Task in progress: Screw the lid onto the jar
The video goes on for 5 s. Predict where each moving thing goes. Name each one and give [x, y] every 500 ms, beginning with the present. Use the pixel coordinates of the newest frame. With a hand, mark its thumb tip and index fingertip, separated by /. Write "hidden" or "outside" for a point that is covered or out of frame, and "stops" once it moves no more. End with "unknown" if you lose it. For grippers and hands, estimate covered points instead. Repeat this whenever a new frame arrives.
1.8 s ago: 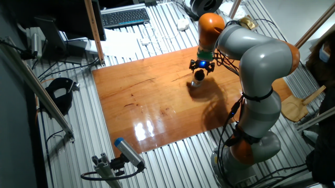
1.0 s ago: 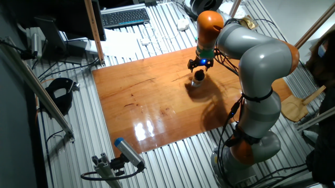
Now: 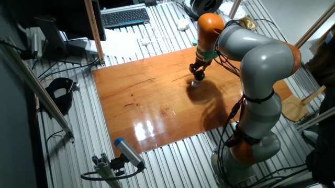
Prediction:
human hand: outside outside outside outside [319, 60]/[314, 60] [316, 60]/[310, 59] [313, 71]/[307, 70] [314, 88]/[309, 90] [316, 90]/[311, 92] outside [205, 86]/[202, 79]

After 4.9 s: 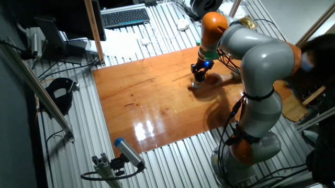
human hand: [206, 86]/[204, 78] [201, 86]/[198, 80] [196, 87]/[192, 81] stops

